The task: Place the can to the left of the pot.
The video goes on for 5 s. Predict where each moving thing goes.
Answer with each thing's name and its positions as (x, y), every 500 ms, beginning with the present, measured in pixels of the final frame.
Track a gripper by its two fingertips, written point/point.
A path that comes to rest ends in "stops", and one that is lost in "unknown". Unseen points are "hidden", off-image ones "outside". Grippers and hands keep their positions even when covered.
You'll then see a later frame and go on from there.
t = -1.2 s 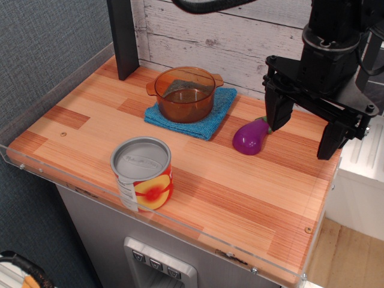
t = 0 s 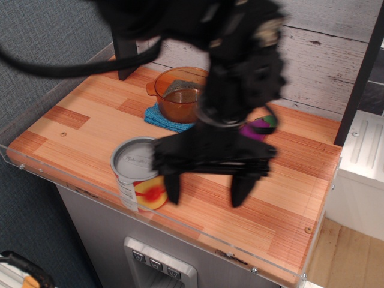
toy peach can: (143, 174) (139, 167) (134, 160) (129, 153) (116, 141) (108, 127) (103, 117) (105, 107) (107, 96) stops
black robot gripper: (175, 204)/(236, 206) (154, 197)/(212, 194) (133, 190)/(187, 181) (113, 184)/(163, 169) (91, 168)/(141, 157) (78, 150)/(126, 145) (74, 141)/(119, 137) (76, 129)/(119, 127) (78, 118)/(119, 118) (77, 117)/(119, 117) (82, 121)/(126, 123)

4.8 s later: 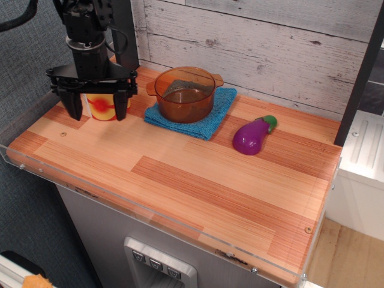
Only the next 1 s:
black robot gripper: (77, 120)/(121, 121) (88, 123)/(135, 128) (74, 110)/(127, 119)

